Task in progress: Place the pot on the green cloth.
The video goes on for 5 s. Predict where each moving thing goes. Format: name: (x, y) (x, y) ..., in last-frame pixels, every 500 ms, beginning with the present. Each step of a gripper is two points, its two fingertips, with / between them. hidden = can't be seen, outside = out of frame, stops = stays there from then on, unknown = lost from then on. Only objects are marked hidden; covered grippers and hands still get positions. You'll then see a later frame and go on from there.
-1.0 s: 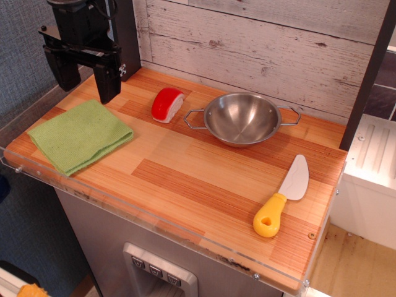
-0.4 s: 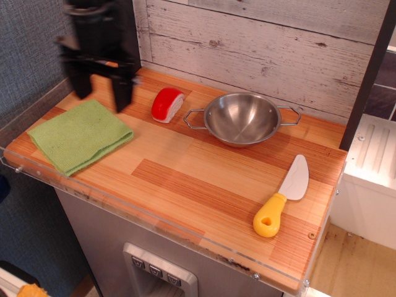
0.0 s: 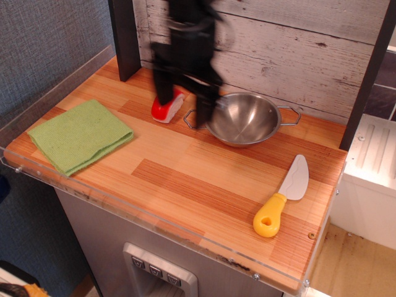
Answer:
silver two-handled pot: (243, 119) (243, 119) (243, 119) (240, 117) (233, 114) (158, 97) (84, 80) (50, 101) (65, 119) (68, 123) (68, 123)
black robot gripper: (165, 103)/(200, 125) (222, 120)/(255, 145) (234, 127)/(266, 151) (243, 136)/(263, 154) (246, 130)/(254, 138) (173, 106)/(182, 114) (101, 82)/(109, 90) (70, 106)/(79, 113) (81, 127)/(90, 134) (76, 128)/(100, 137) (79, 111)/(117, 127)

